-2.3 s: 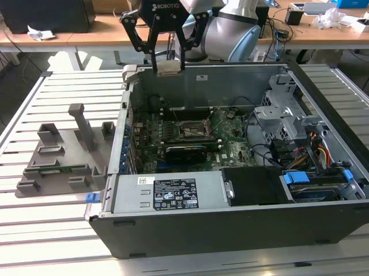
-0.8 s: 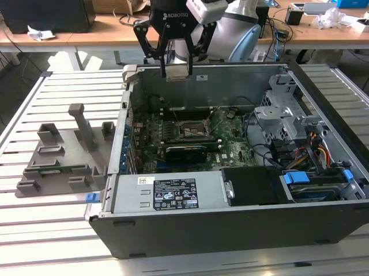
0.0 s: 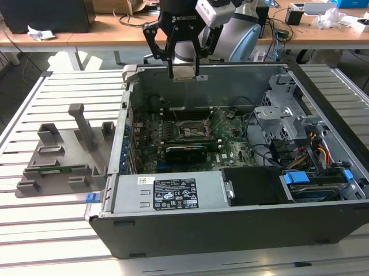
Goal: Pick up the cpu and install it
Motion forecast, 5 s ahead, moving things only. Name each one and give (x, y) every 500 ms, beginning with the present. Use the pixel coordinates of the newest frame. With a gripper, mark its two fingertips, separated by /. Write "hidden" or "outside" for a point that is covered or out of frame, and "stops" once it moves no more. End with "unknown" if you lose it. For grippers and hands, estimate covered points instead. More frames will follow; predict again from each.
silver CPU chip: (184, 74) (186, 74) (189, 76) (192, 78) (194, 81) (195, 83) (196, 85) (197, 87) (197, 88) (198, 90) (199, 93)
gripper: (194, 79)/(172, 81) (197, 80)/(175, 82) (199, 81)/(177, 83) (201, 83)/(179, 85) (203, 86)/(182, 88) (204, 87)/(183, 89) (205, 90)/(185, 92) (206, 92)/(186, 94) (206, 92)/(187, 94) (207, 94)/(188, 96) (207, 96)/(188, 98)

